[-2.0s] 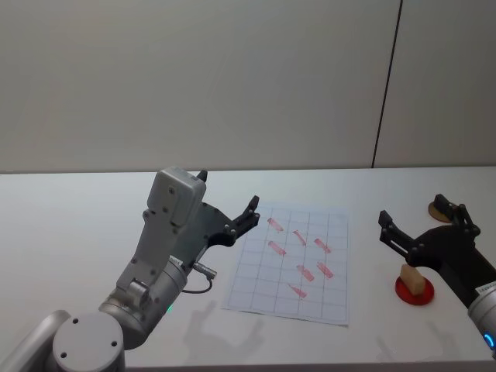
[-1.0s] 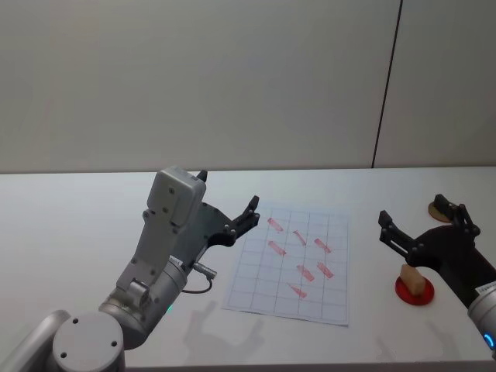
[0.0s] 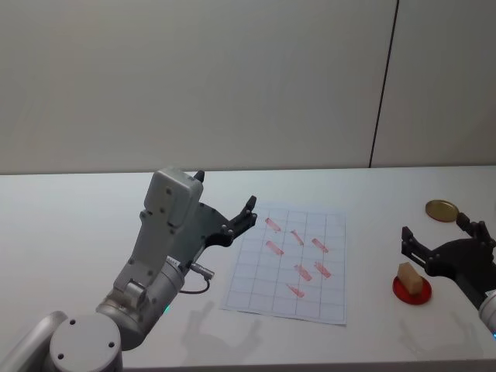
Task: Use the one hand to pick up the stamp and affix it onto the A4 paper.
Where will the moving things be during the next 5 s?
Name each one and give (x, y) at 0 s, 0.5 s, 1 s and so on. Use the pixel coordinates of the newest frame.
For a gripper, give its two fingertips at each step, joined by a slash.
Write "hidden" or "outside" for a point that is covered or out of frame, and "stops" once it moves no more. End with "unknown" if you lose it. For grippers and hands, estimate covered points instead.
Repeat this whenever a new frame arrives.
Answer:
wooden block stamp: (412, 280) (412, 280) (412, 280) (412, 280) (413, 280) (414, 279) (414, 278) (408, 268) (401, 256) (382, 240) (358, 239)
round red ink pad: (415, 289) (415, 289) (415, 289) (415, 289) (415, 289) (415, 287) (416, 286) (406, 278) (393, 268) (361, 257) (351, 258)
robot's right gripper: (407, 234)/(459, 220) (404, 243)/(452, 229) (397, 259)/(441, 245) (393, 267)/(436, 253) (396, 270)/(426, 261) (405, 270)/(416, 266) (407, 272)/(417, 268) (406, 272)/(416, 269) (399, 258)/(409, 255) (377, 227)/(387, 224) (350, 232)/(360, 228)

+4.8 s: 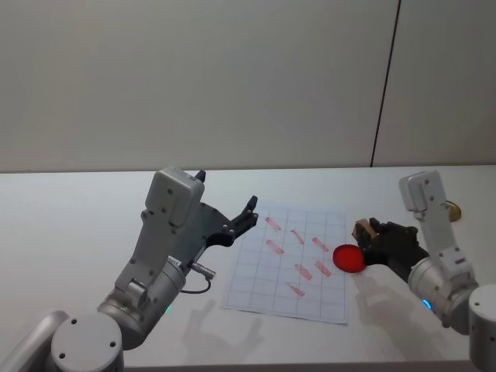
wooden block stamp: (365, 235) (348, 246) (334, 267) (325, 282) (319, 292) (318, 294) (318, 295) (320, 295) (323, 284) (323, 246) (339, 220)
robot's right gripper: (359, 229)/(369, 225) (340, 240)/(349, 236) (326, 261)/(335, 256) (315, 280)/(323, 274) (311, 289)/(319, 283) (310, 295)/(317, 288) (311, 305)/(319, 299) (314, 307)/(322, 301) (317, 293)/(325, 287) (313, 246)/(322, 240) (330, 221)/(340, 216)

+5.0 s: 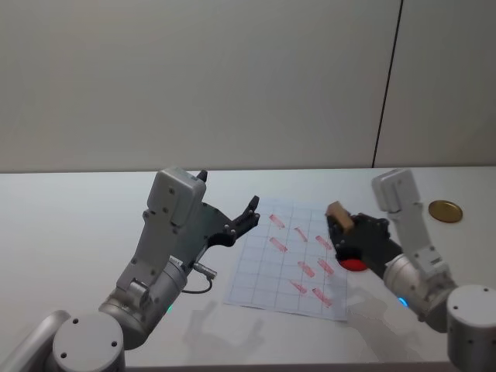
wooden block stamp: (339, 220) (377, 208) (395, 205) (391, 208) (365, 219) (352, 227) (348, 231) (346, 234) (350, 239) (353, 244) (355, 247)
robot's right gripper: (330, 221)/(340, 216) (366, 209)/(377, 205) (386, 204)/(396, 201) (383, 206)/(394, 203) (354, 220)/(363, 216) (341, 229)/(349, 225) (341, 232)/(350, 228) (341, 235)/(349, 232) (348, 240)/(357, 236) (349, 243)/(357, 240) (342, 245)/(358, 238)

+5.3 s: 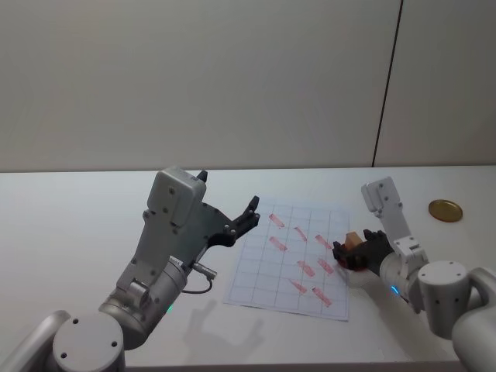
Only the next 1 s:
robot's right gripper: (335, 245)/(363, 233) (331, 230)/(368, 214) (349, 209)/(391, 195)

